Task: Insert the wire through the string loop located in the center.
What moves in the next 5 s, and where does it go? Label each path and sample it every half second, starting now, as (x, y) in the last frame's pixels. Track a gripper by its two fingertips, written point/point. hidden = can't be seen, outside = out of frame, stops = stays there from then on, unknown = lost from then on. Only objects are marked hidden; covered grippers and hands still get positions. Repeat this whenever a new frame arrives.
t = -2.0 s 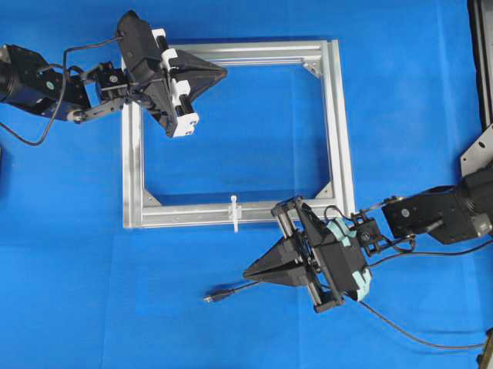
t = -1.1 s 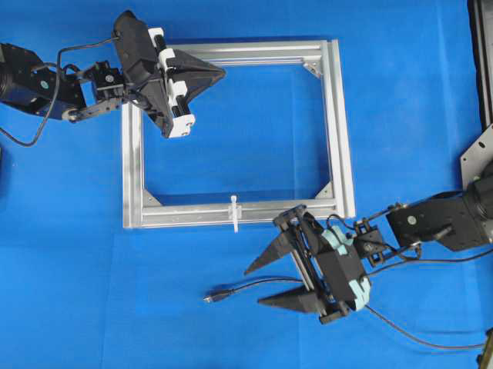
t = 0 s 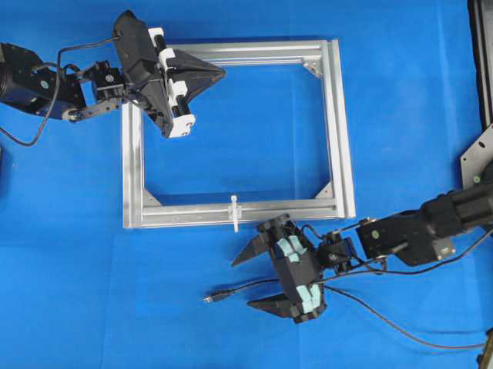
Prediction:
black wire with USB plug: (347, 294) (347, 291) (347, 288) (347, 287) (347, 287) (347, 287) (350, 286) (355, 284) (377, 268) (378, 244) (376, 230)
robot's right gripper: (247, 310)/(233, 265) (241, 298)/(235, 278) (237, 289)/(237, 288) (238, 289)/(237, 288) (239, 289)/(238, 287) (239, 289)/(238, 287) (239, 289)/(238, 287) (245, 287)/(244, 285) (289, 269)/(288, 268) (284, 239)/(283, 237) (277, 208)/(277, 206)

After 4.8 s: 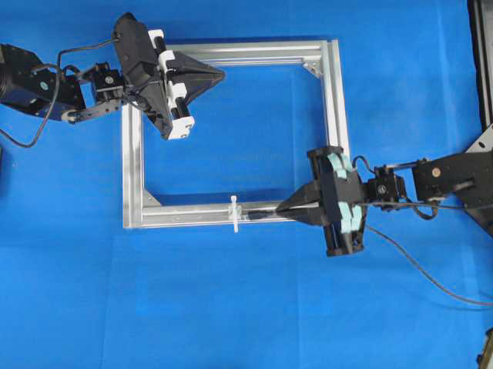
black wire with USB plug: (377, 232) (375, 228) (375, 228) (375, 228) (375, 228) (375, 228) (366, 229) (354, 232) (350, 234) stops
robot's left gripper: (220, 79)/(221, 82) (220, 80)/(221, 83) (220, 80)/(221, 83) (220, 80)/(221, 83) (220, 80)/(221, 83) (220, 79)/(221, 83) (220, 81)/(222, 84) (220, 82)/(221, 85) (218, 88)/(219, 91) (220, 153)/(221, 157) (213, 222)/(213, 226)
robot's right gripper: (278, 214)/(278, 213) (276, 208)/(276, 206) (276, 208)/(276, 206) (276, 208)/(276, 206) (276, 208)/(276, 206) (276, 208)/(276, 206) (266, 208)/(266, 207) (235, 213)/(235, 211) stops

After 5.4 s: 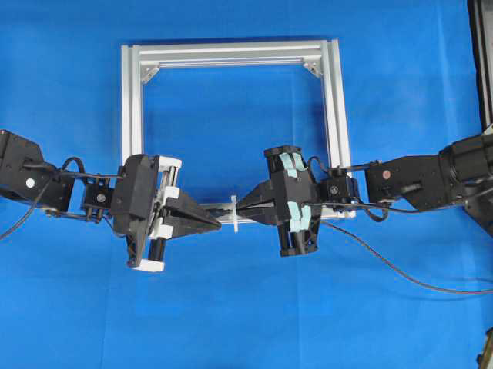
black wire with USB plug: (350, 234) (350, 234) (350, 234) (350, 234) (350, 234) (350, 234) (350, 234) (345, 239) (340, 244) (317, 261) (293, 256)
robot's left gripper: (212, 226)/(211, 230) (221, 204)/(212, 252) (222, 201)/(213, 252) (214, 195)/(207, 243) (216, 195)/(209, 243) (215, 201)/(210, 236) (213, 214)/(212, 222) (213, 214)/(212, 222) (205, 213)/(204, 221) (155, 212)/(154, 220) (101, 218)/(98, 226)
robot's right gripper: (235, 213)/(234, 211) (234, 213)/(234, 211) (234, 214)/(234, 212) (235, 214)/(235, 212) (235, 214)/(235, 213) (235, 214)/(234, 213) (235, 216)/(234, 215) (237, 240)/(233, 192) stops

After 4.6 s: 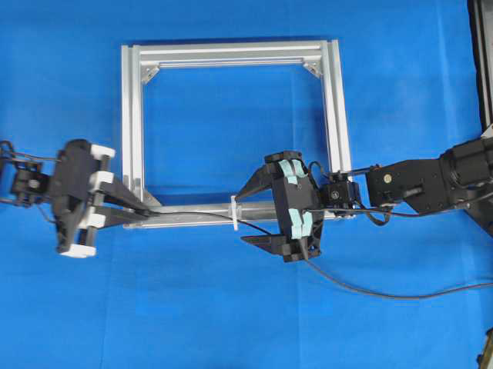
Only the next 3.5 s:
black wire with USB plug: (307, 261) (290, 254) (292, 256) (298, 256) stops
robot's left gripper: (142, 210)/(140, 218) (95, 219)/(92, 227) (91, 224)/(88, 233) (95, 206)/(78, 251) (95, 200)/(79, 247) (83, 185)/(66, 235) stops
robot's right gripper: (239, 242)/(235, 192) (239, 243)/(235, 193) (238, 244)/(234, 194) (238, 247)/(234, 197) (244, 245)/(239, 193) (252, 242)/(246, 186) stops

